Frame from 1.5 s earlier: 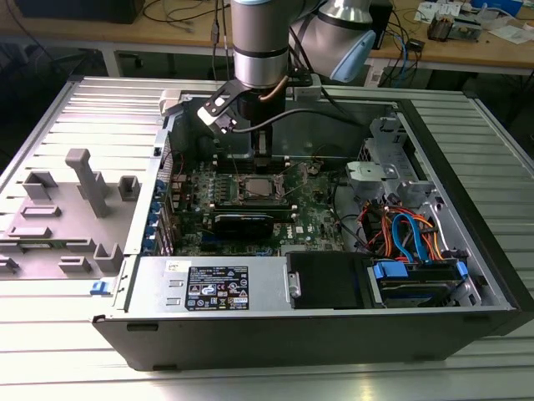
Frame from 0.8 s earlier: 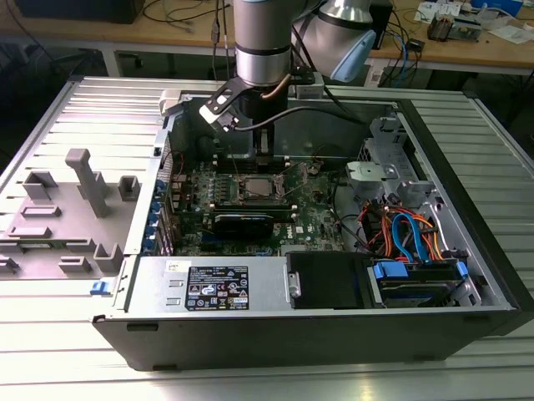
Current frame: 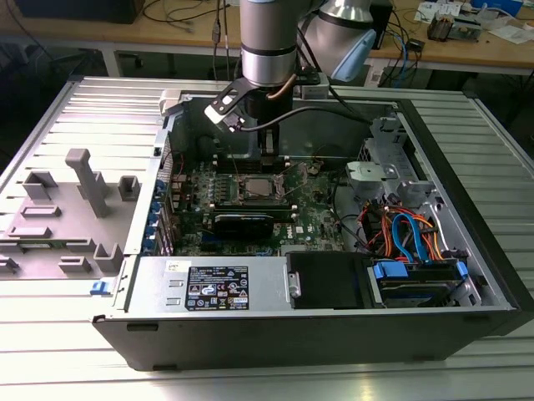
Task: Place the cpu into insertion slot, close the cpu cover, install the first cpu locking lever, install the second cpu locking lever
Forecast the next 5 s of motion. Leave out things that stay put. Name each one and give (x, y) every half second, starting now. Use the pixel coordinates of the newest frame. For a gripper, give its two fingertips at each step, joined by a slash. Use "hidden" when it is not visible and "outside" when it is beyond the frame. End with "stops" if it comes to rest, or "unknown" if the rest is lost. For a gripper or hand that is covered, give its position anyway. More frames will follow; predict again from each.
gripper: (267, 172)/(267, 172) (267, 170)/(267, 170) (268, 170)/(268, 169) (271, 170)/(271, 169) (272, 169)/(272, 169) (272, 169)/(272, 168) (275, 169)/(275, 168) (278, 168)/(278, 168) (280, 168)/(280, 167) (285, 168)/(285, 167) (288, 168)/(288, 168)

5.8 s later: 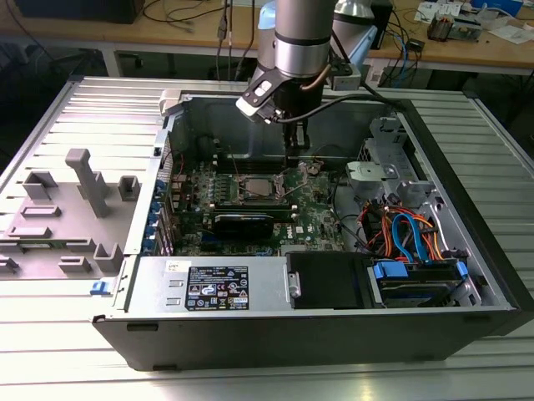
gripper: (290, 166)/(290, 166) (293, 166)/(293, 166) (293, 166)/(293, 166) (294, 166)/(294, 166) (295, 166)/(294, 166) (299, 166)/(299, 166) (310, 166)/(310, 166) (314, 167)/(314, 167) (315, 168)/(315, 168) stops

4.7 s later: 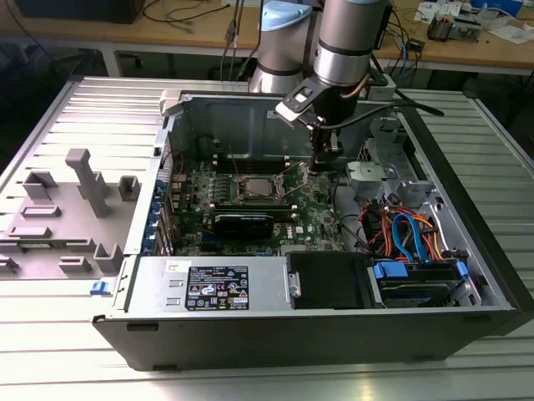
gripper: (316, 170)/(316, 170) (316, 173)/(316, 173) (314, 175)/(314, 175) (312, 174)/(312, 174) (309, 173)/(309, 173) (307, 172)/(307, 172) (300, 171)/(300, 171) (297, 171)/(297, 171) stops

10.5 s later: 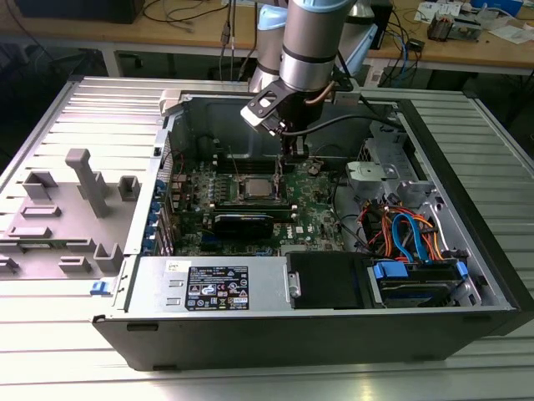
metal cpu socket cover: (278, 175) (266, 182) (259, 187) stops
gripper: (287, 171)/(287, 170) (286, 171)/(286, 170) (286, 171)/(286, 170) (285, 171)/(285, 170) (284, 171)/(284, 170) (282, 172)/(282, 171) (277, 173)/(277, 173) (267, 177)/(267, 177) (261, 179)/(261, 179) stops

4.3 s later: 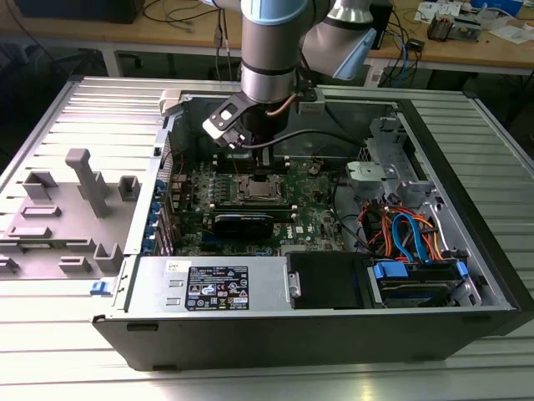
gripper: (259, 180)/(259, 180) (259, 180)/(259, 180) (259, 180)/(259, 180) (253, 181)/(253, 181) (249, 182)/(249, 182) (247, 185)/(247, 185) (246, 188)/(246, 187) (246, 188)/(246, 187) (248, 187)/(248, 187) (254, 187)/(254, 187) (259, 187)/(259, 187)

